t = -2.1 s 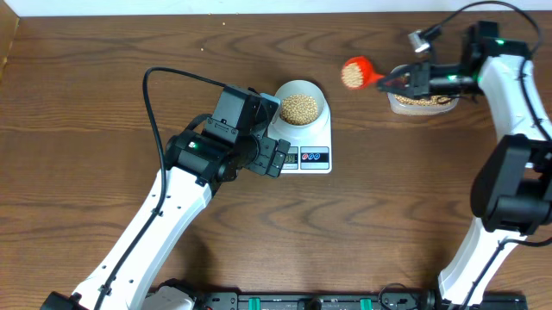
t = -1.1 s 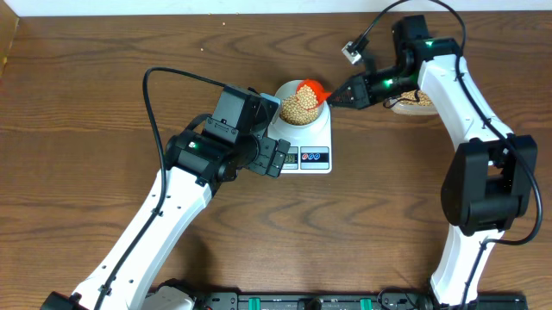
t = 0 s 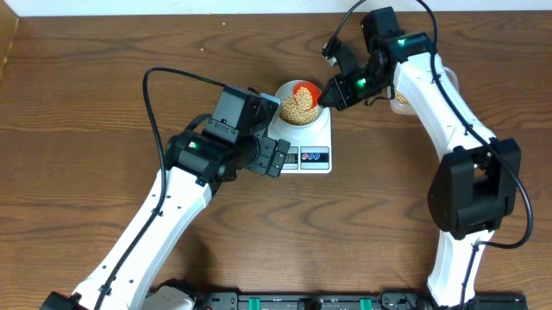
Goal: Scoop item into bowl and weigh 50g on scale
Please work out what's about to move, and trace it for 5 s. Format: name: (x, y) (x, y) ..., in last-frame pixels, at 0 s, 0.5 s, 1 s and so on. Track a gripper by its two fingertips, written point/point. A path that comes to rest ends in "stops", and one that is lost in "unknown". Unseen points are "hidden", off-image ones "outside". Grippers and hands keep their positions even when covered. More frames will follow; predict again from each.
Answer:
red plastic scoop: (310, 96) (310, 94) (309, 87) (307, 85) (305, 83) (306, 82) (307, 84) (307, 86) (305, 87) (319, 77) (317, 79)
robot's right gripper: (320, 101)/(320, 101) (320, 99)/(320, 99) (319, 93)/(319, 93) (317, 93)/(317, 93) (318, 90)/(318, 90) (318, 89)/(318, 89) (318, 92)/(318, 92) (319, 93)/(319, 93) (318, 93)/(318, 93) (332, 84)/(332, 84) (330, 84)/(330, 84)

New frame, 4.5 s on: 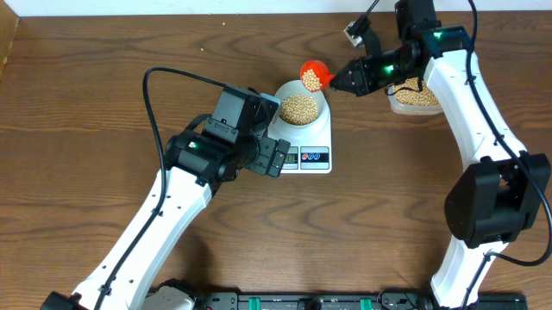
red plastic scoop: (319, 77) (317, 79) (314, 81) (314, 82) (315, 84) (314, 86) (313, 88) (312, 89) (312, 89) (317, 83) (317, 80)
robot's right gripper: (332, 84)/(332, 84) (330, 84)/(330, 84) (328, 87)/(328, 87) (324, 91)/(324, 91) (325, 91)/(325, 91) (326, 91)/(326, 91) (323, 95)/(323, 95) (321, 96)/(321, 96) (320, 96)/(320, 96) (331, 88)/(331, 88) (330, 87)/(330, 87)

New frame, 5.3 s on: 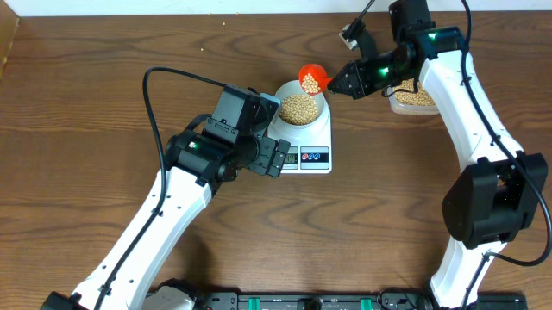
red plastic scoop: (317, 80) (311, 88) (313, 90) (308, 94) (317, 87) (323, 82) (341, 76) (358, 70) (423, 71) (440, 71) (421, 68)
robot's right gripper: (330, 87)/(330, 87) (319, 97)/(319, 97) (322, 97)/(322, 97) (317, 100)/(317, 100) (330, 93)/(330, 93) (337, 89)/(337, 89) (337, 89)/(337, 89) (347, 84)/(347, 84) (445, 79)/(445, 79) (452, 81)/(452, 81) (429, 76)/(429, 76)

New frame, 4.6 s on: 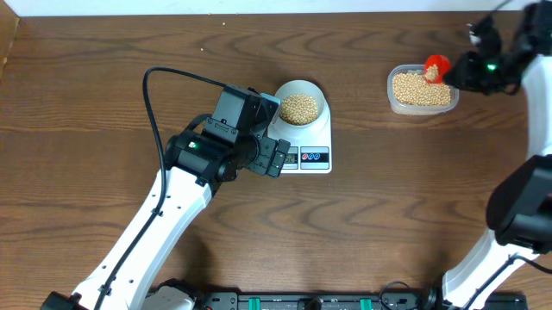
red plastic scoop: (440, 71) (416, 67) (392, 64) (368, 60) (353, 63) (337, 65) (322, 67) (318, 74) (314, 80) (308, 86) (306, 90)
robot's right gripper: (445, 77)/(445, 77) (428, 76)/(428, 76) (415, 78)/(415, 78) (372, 69)/(372, 69) (378, 6)/(378, 6) (362, 39)/(362, 39) (332, 78)/(332, 78) (327, 85)/(327, 85) (326, 89)/(326, 89) (319, 93)/(319, 93) (317, 97)/(317, 97)

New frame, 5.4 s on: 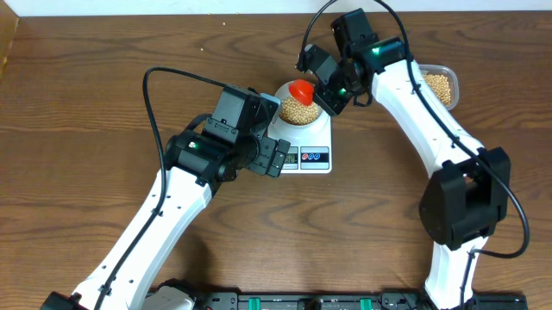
red plastic scoop: (304, 93) (302, 96) (301, 100) (299, 104) (298, 108) (304, 101) (307, 92) (332, 76) (393, 65) (454, 73) hidden
robot's right gripper: (316, 100)/(316, 100) (314, 103)/(314, 103) (314, 107)/(314, 107) (311, 110)/(311, 110) (309, 112)/(309, 112) (315, 106)/(315, 106) (320, 100)/(320, 100) (337, 84)/(337, 84) (423, 72)/(423, 72) (461, 83)/(461, 83) (455, 83)/(455, 83)

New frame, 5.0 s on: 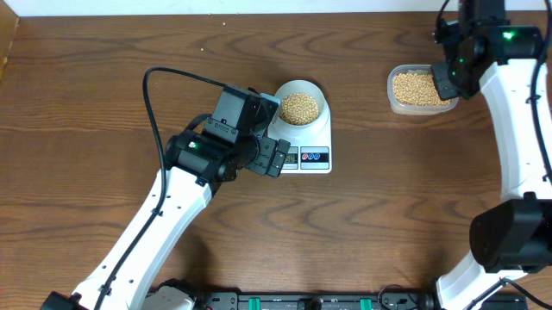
red plastic scoop: hidden hidden (429, 96) (429, 97) (426, 96) (420, 99) (418, 103) stops
robot's right gripper: (455, 83)/(455, 83) (440, 70)/(440, 70) (420, 84)/(427, 91) (408, 71)/(434, 97) (408, 54)/(432, 87) (403, 69)/(425, 103) (395, 82)/(419, 113) (392, 94)/(422, 118) (408, 73)/(445, 86) (392, 77)/(431, 83) (383, 68)/(423, 69)

